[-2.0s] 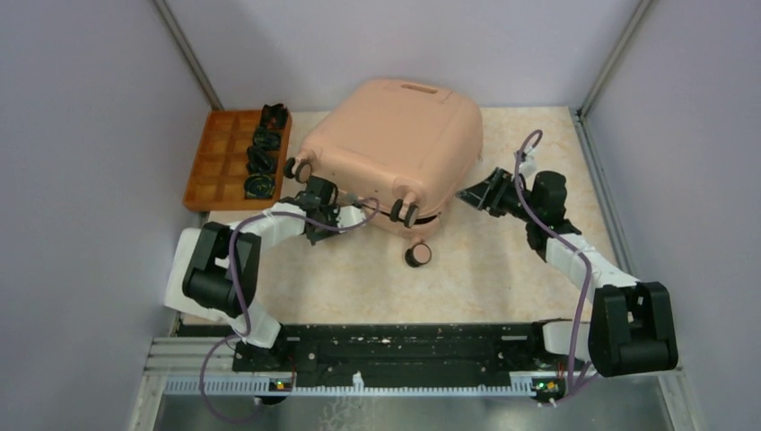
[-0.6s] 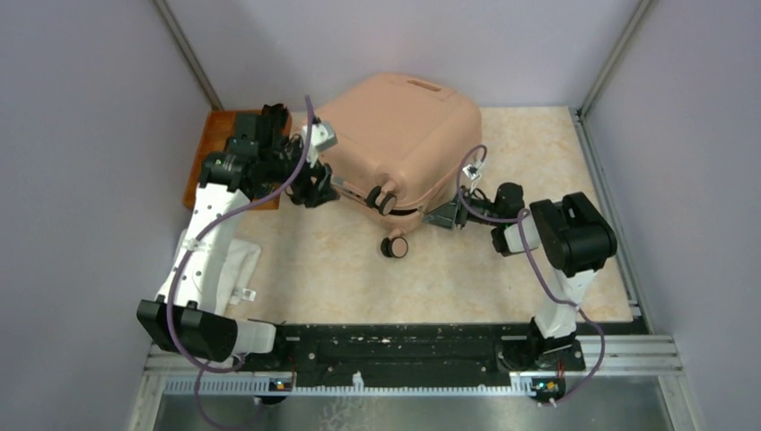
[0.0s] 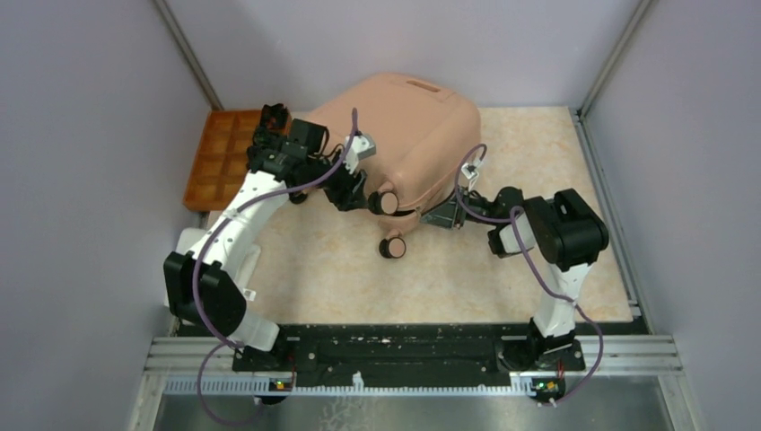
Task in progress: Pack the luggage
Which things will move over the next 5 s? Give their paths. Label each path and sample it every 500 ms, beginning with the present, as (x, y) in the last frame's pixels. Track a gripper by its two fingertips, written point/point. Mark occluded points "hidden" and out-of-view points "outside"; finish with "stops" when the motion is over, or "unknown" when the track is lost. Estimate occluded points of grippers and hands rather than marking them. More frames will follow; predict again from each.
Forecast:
robot's left gripper: (360, 192)/(368, 205) (369, 202)/(375, 213) (369, 201)/(375, 212) (369, 201)/(375, 212) (368, 199)/(373, 211) (355, 203)/(361, 217) (365, 210)/(370, 223) (381, 209)/(384, 222) (383, 213)/(385, 225) (385, 213)/(387, 225) (412, 197)/(416, 224)
robot's right gripper: (419, 217)/(420, 214) (415, 221)/(416, 219) (415, 220)/(416, 219) (412, 222)/(413, 223) (409, 222)/(410, 222) (414, 218)/(414, 218) (422, 221)/(422, 221) (420, 222)/(420, 222) (417, 225)/(417, 225) (395, 232)/(395, 232) (412, 238)/(425, 228)

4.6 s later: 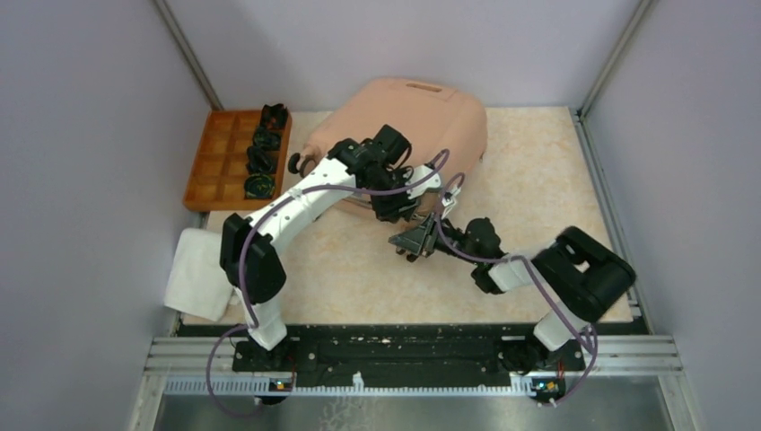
robot's left gripper: (395, 211)/(397, 222) (394, 188)/(400, 217) (279, 142)/(302, 161) (279, 151)/(301, 163) (301, 145)/(317, 157) (322, 177)/(334, 194) (312, 185)/(327, 201) (306, 173)/(322, 188) stops
robot's right gripper: (390, 236)/(392, 235) (421, 242)/(436, 232) (442, 218)/(463, 217) (484, 193)/(499, 202) (478, 185)/(486, 190) (476, 158)/(483, 161) (479, 172)/(511, 180) (472, 208)/(497, 207) (468, 210)/(490, 201) (465, 211)/(481, 201) (465, 204)/(472, 199)

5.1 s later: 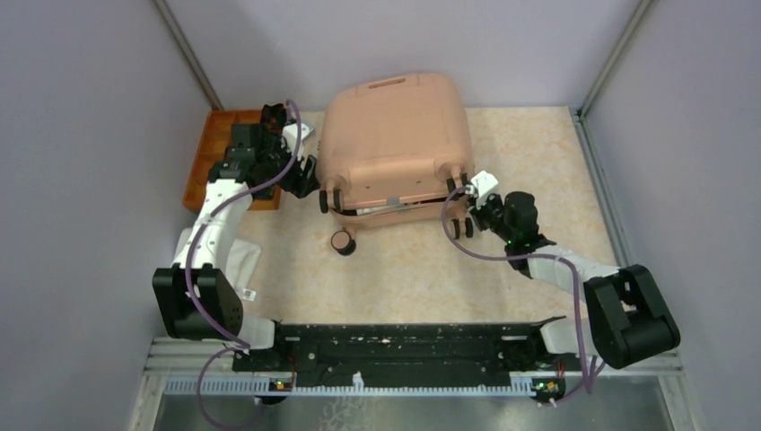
robot's left gripper: (303, 172)/(320, 185) (306, 177)/(321, 189) (308, 184)/(322, 195) (308, 184)/(322, 195) (307, 184)/(321, 195) (305, 184)/(319, 195) (314, 190)/(326, 200) (320, 192)/(327, 199) (321, 189)/(326, 195) (322, 186)/(326, 192) (327, 183)/(331, 188)
robot's right gripper: (467, 202)/(470, 200) (474, 199)/(474, 199) (473, 199)/(474, 198) (468, 199)/(470, 198) (468, 199)/(471, 197) (470, 194)/(471, 194) (467, 198)/(467, 198) (466, 206)/(467, 206) (463, 206)/(463, 206) (443, 209)/(455, 205) (488, 195)/(512, 193)

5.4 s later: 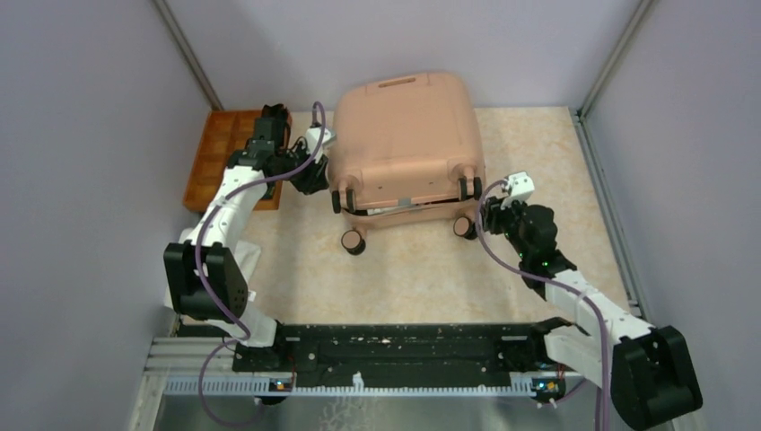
pink hard-shell suitcase: (408, 155) (408, 155) (408, 155) (407, 154) (407, 153) (407, 153) (408, 153) (414, 151) (421, 149) (426, 150) (428, 151)
robot's left gripper: (324, 181)/(329, 186) (324, 180)/(329, 185) (324, 180)/(329, 185) (324, 180)/(329, 186) (326, 178)/(330, 183) (327, 183)/(331, 188) (330, 190)/(334, 195) (341, 187)/(344, 192) (345, 188)/(349, 192) (341, 178)/(345, 183) (329, 187)/(335, 192)
robot's right gripper: (482, 203)/(495, 200) (474, 197)/(482, 192) (475, 194)/(487, 188) (475, 201)/(484, 197) (481, 195)/(482, 195) (483, 194)/(484, 193) (477, 196)/(478, 196) (436, 210)/(436, 210) (449, 189)/(469, 189) (476, 185)/(512, 181) (521, 137)/(555, 144)

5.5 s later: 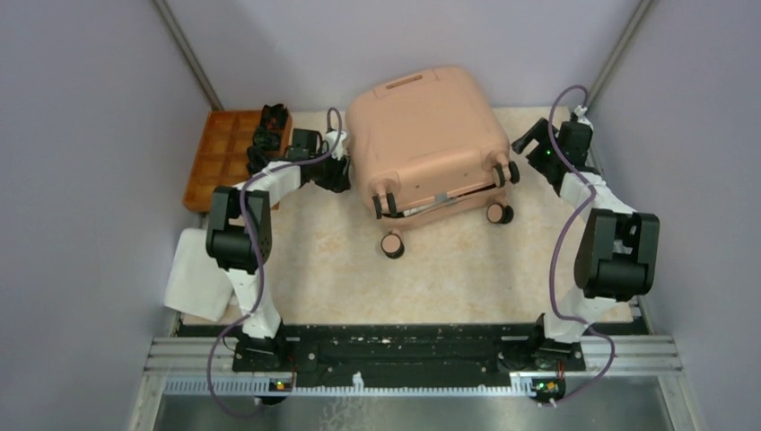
pink hard-shell suitcase: (429, 152) (423, 152) (402, 151) (394, 152) stops
robot's left gripper: (338, 181)/(350, 187) (337, 156)/(349, 159) (319, 142)/(331, 144) (330, 131)/(349, 146) (300, 164)/(326, 183) (308, 189)/(333, 202) (314, 189)/(333, 198) (330, 152)/(330, 152) (310, 181)/(338, 196) (310, 192)/(337, 203) (309, 179)/(326, 183)
robot's right gripper: (515, 144)/(537, 162) (497, 127)/(513, 144) (472, 134)/(481, 154) (463, 161)/(480, 179) (462, 176)/(485, 193) (460, 195)/(484, 207) (462, 203)/(484, 206) (450, 208)/(472, 202) (454, 208)/(482, 198) (460, 213)/(490, 203) (459, 215)/(483, 204)

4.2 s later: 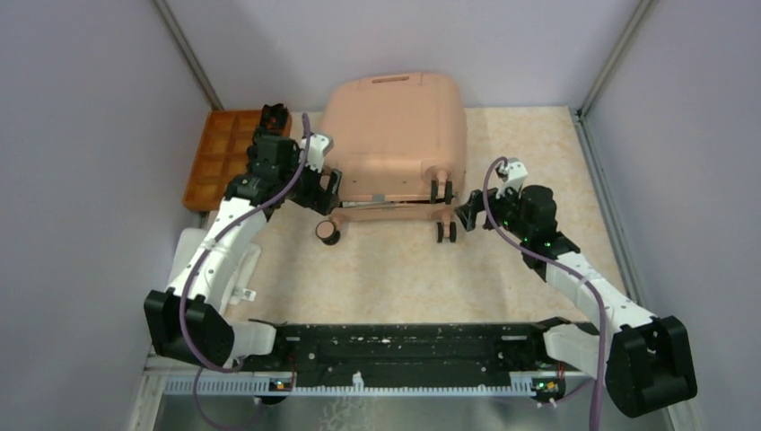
robot's left gripper: (310, 188)/(338, 202) (315, 188)/(336, 195) (309, 178)/(325, 183) (312, 172)/(329, 178) (315, 175)/(332, 180) (319, 187)/(336, 193) (319, 188)/(337, 195) (320, 189)/(337, 196) (326, 190)/(339, 200) (323, 182)/(348, 203) (329, 183)/(353, 196)
robot's right gripper: (456, 208)/(485, 199) (461, 213)/(490, 203) (453, 209)/(475, 196) (445, 212)/(461, 201) (450, 208)/(457, 204) (455, 214)/(470, 209) (415, 257)/(415, 256) (369, 226)/(369, 226) (364, 226)/(364, 226) (365, 219)/(369, 216) (378, 228)/(383, 225)

